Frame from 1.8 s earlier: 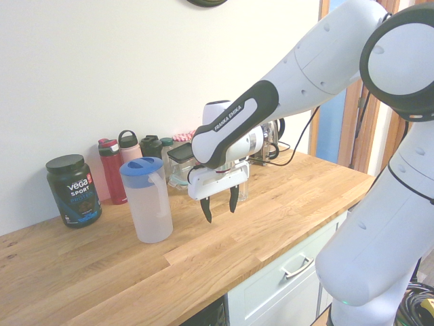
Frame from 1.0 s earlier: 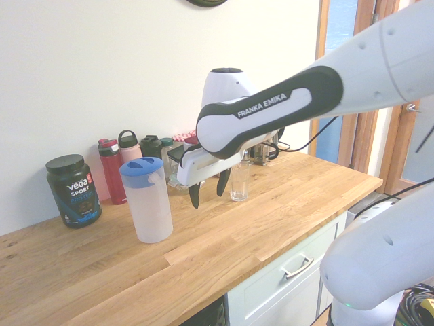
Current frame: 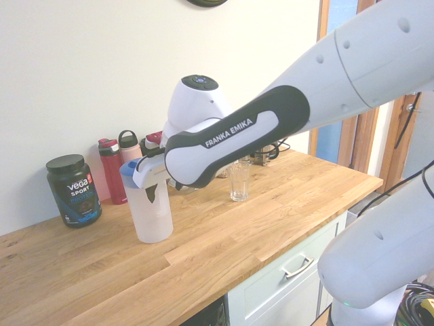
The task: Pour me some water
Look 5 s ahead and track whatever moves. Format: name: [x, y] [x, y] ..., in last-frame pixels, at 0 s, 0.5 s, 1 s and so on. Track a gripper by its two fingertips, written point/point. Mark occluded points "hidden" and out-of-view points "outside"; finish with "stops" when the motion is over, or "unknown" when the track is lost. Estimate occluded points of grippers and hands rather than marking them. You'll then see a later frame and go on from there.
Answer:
translucent pitcher with blue lid: [147, 200] [147, 200] [147, 200] [147, 199] [147, 199] [149, 197] [176, 169] [215, 126] [242, 126] [265, 124] [277, 137]
black two-finger gripper: [152, 203]/[178, 190] [147, 202]/[173, 189] [146, 198]/[169, 187] [150, 197]/[168, 188] [154, 195]/[167, 188] [160, 191]/[167, 187] [191, 155]/[197, 151] [234, 109]/[238, 107] [259, 108]/[262, 106] [282, 107]/[284, 105] [289, 120]/[290, 117]

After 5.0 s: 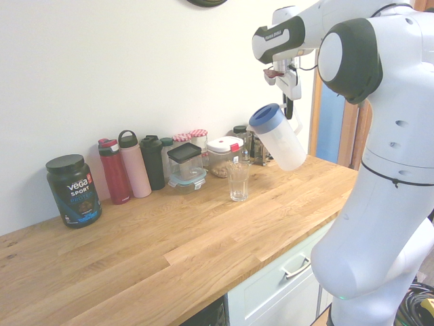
translucent pitcher with blue lid: [277, 137] [282, 147] [278, 148] [277, 148] [275, 151] [274, 152] [270, 144] [263, 124] [256, 104] [199, 112] [156, 149]
black two-finger gripper: [289, 120]/[290, 117] [292, 131]/[293, 129] [286, 131]/[287, 129] [283, 134]/[284, 132] [280, 137]/[282, 135] [279, 138]/[281, 136] [277, 129]/[279, 126] [272, 105]/[273, 103] [267, 81]/[268, 79] [219, 90]/[221, 88] [181, 133]/[185, 130]

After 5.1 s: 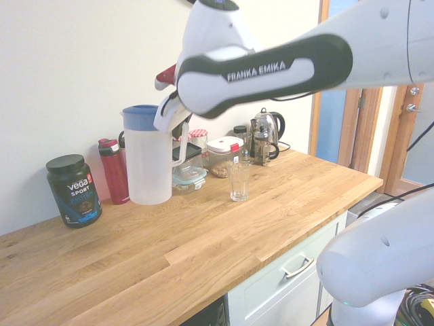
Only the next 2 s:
translucent pitcher with blue lid: [150, 154] [157, 171] [156, 185] [154, 193] [153, 197]
black two-finger gripper: [176, 139]/[180, 136] [176, 159]/[180, 156] [174, 173]/[179, 170] [172, 182]/[177, 179] [169, 187]/[174, 183]

